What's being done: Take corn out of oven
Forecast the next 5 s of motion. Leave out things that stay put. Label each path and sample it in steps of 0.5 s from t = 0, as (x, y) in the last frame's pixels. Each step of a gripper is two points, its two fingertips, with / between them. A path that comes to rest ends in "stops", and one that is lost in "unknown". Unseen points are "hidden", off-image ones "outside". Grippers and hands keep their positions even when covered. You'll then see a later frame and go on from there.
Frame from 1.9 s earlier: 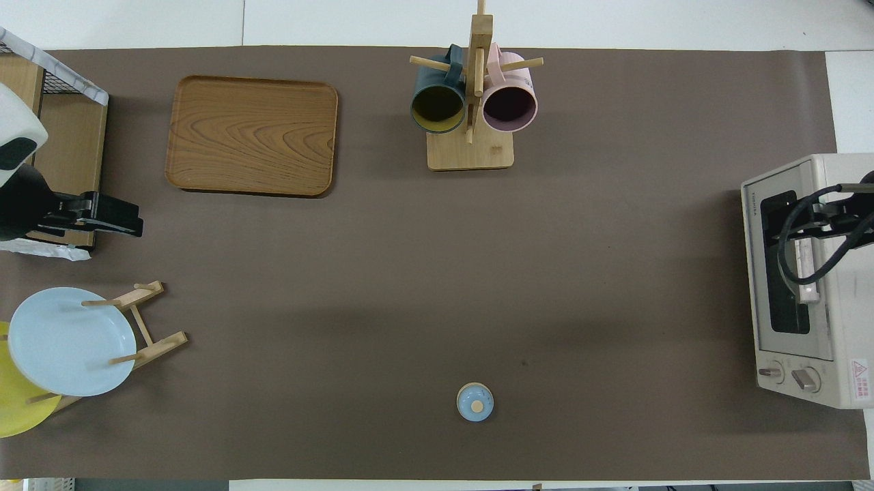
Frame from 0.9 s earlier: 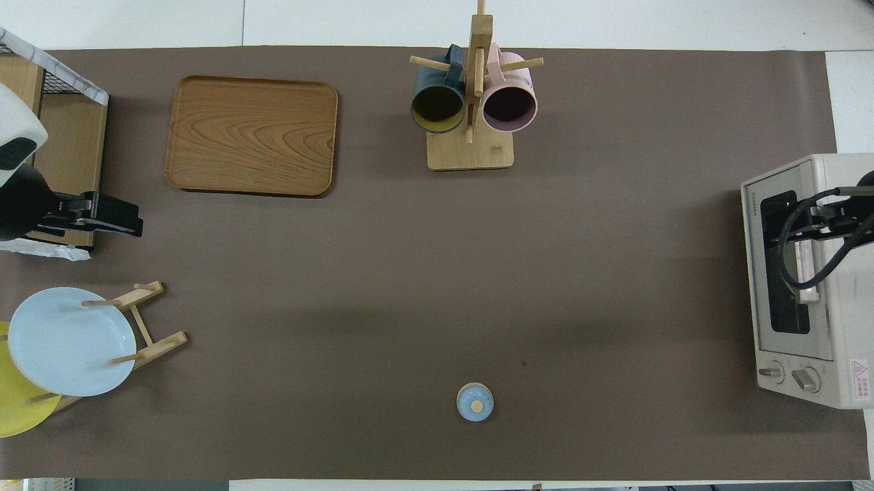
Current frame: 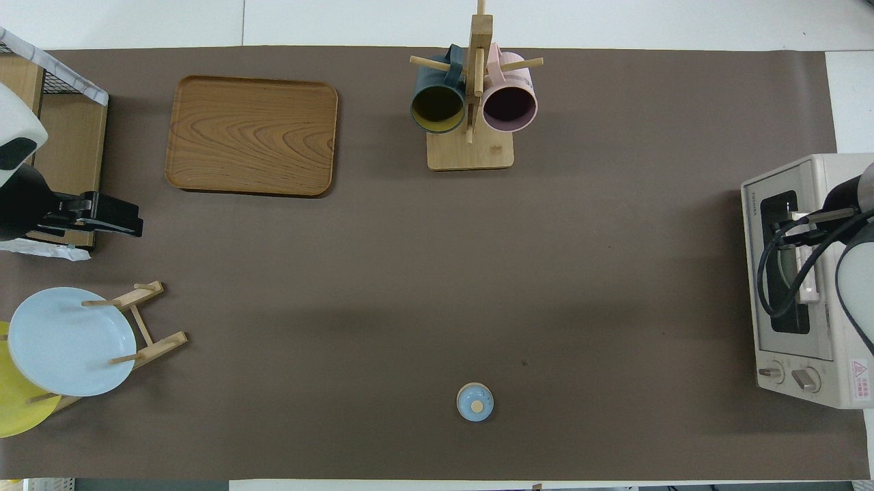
toaster oven door: (788, 262) (788, 262) (788, 262) (788, 262) (788, 262) (781, 262) (775, 262) (753, 264) (734, 265) (720, 265) (710, 267)
robot's right gripper: (788, 240)/(787, 240) (808, 249)/(808, 249) (803, 260)/(802, 260) (804, 261)/(803, 261) (802, 261)/(801, 261) (786, 261)/(786, 261) (764, 262)/(763, 262) (718, 261)/(717, 261) (689, 259)/(689, 259) (676, 259)/(675, 259) (654, 260)/(654, 260)

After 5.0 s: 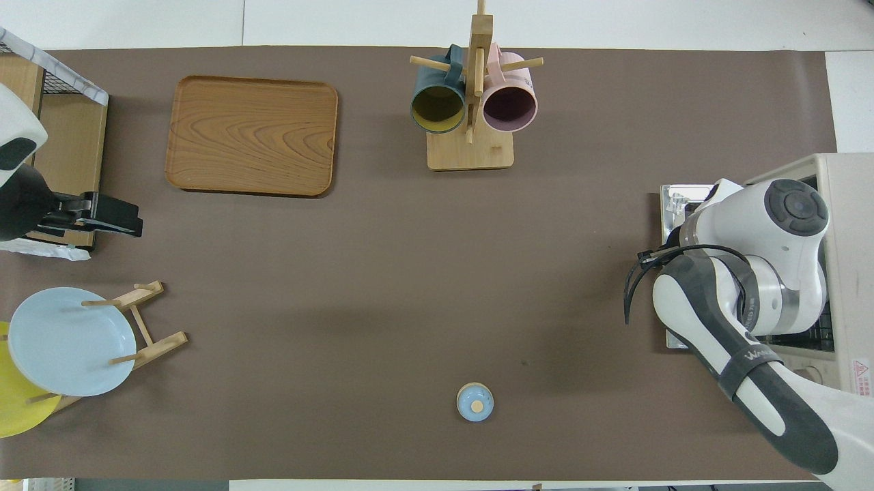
robot's right gripper: (654, 260)/(654, 260) (654, 259)/(654, 260) (653, 259)/(653, 259) (650, 256)/(650, 256) (653, 251)/(653, 252) (710, 262)/(700, 263) (733, 267)/(711, 270) (739, 268)/(717, 272) (741, 274)/(719, 279) (741, 276)/(720, 281) (734, 278)/(730, 279)

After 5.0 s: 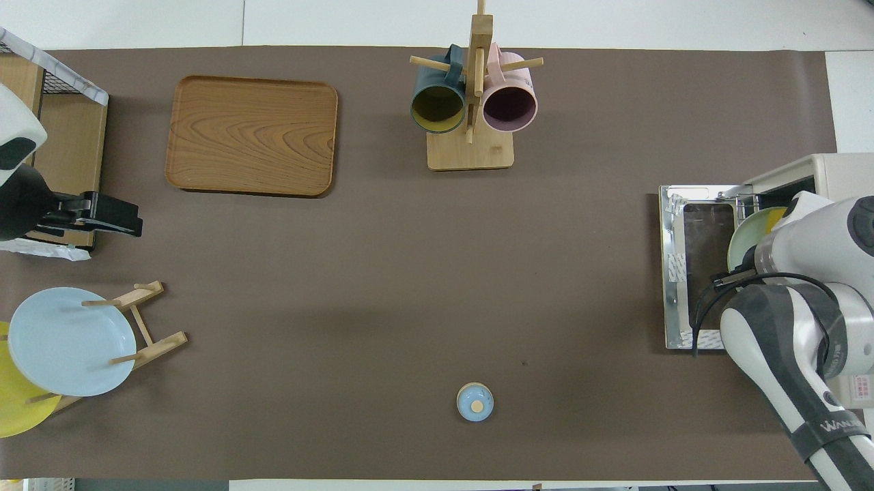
light green plate: (781, 259) (757, 262) (720, 267) (670, 273) (544, 275) (467, 269) (455, 280) stops
yellow corn cob: (781, 258) hidden (714, 265) (667, 271) (544, 274) (467, 268) (463, 280) (461, 285) (455, 286) stops
robot's left gripper: (132, 225)/(59, 226) (132, 225)/(59, 226) (131, 225)/(57, 226) (115, 220)/(41, 224) (113, 220)/(39, 224) (94, 208)/(20, 215) (84, 204)/(10, 212) (84, 204)/(10, 212) (85, 204)/(11, 212) (113, 204)/(40, 208) (242, 213)/(174, 214)
robot's right gripper: (734, 278)/(731, 279) (712, 281)/(711, 282) (661, 291)/(660, 292) (594, 305)/(592, 306) (489, 297)/(488, 297) (421, 281)/(420, 282) (410, 295)/(409, 296) (410, 300)/(408, 301) (417, 289)/(386, 298) (483, 255)/(444, 262) (641, 248)/(598, 252)

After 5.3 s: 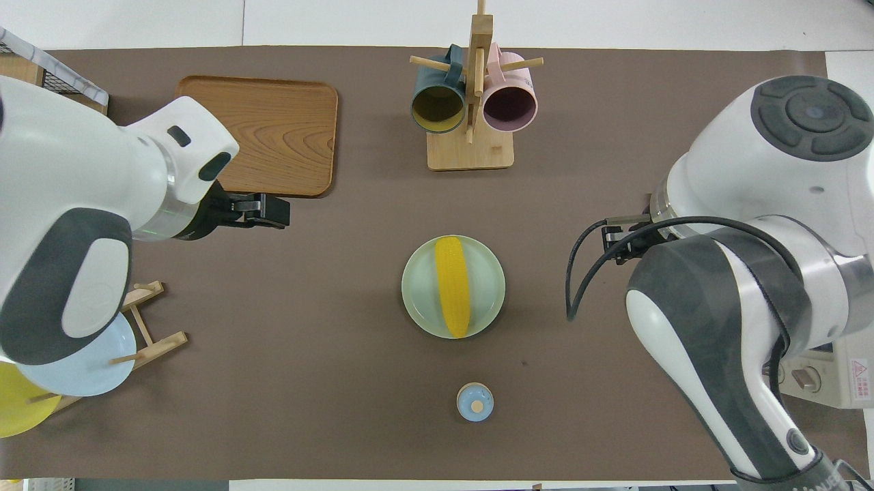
toaster oven door: hidden hidden (709, 267) (709, 267) (709, 267) (711, 266) (740, 264) (768, 262) (788, 262) stops
yellow corn cob: (452, 286) (452, 286) (452, 286) (453, 286) (453, 286) (448, 288) (420, 269) (348, 212) (285, 159) (271, 136) (274, 133)
robot's left gripper: (326, 219)/(264, 221) (424, 231)/(371, 232) (451, 245)/(402, 245) (462, 261)/(414, 259) (468, 272)/(421, 269) (462, 273)/(433, 273) (440, 258)/(411, 259) (348, 181)/(317, 186) (301, 142)/(271, 148) (283, 119)/(255, 126) (288, 120)/(262, 125)
robot's right gripper: (643, 265)/(621, 266) (611, 310)/(610, 310) (633, 318)/(633, 318) (652, 320)/(651, 320) (659, 320)/(659, 320) (667, 321)/(667, 321) (718, 310)/(718, 310) (799, 314)/(798, 314) (817, 317)/(816, 317) (827, 317)/(826, 317) (815, 311)/(812, 311)

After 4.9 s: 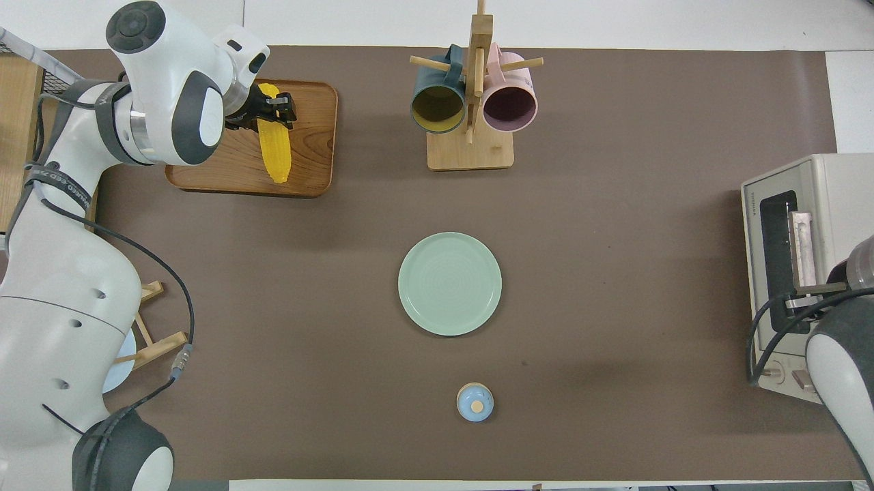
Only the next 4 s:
robot's left gripper: (286, 121)/(259, 125) (291, 116)/(265, 120) (296, 115)/(252, 119) (284, 103)/(237, 108) (212, 105)/(154, 112) (158, 154)/(89, 162) (133, 231)/(61, 241) (140, 229)/(66, 236) (130, 231)/(54, 239)
robot's right gripper: (815, 313)/(814, 313) (824, 311)/(791, 313) (854, 287)/(777, 290) (852, 251)/(775, 254) (855, 249)/(778, 252) outside/(800, 250) stops

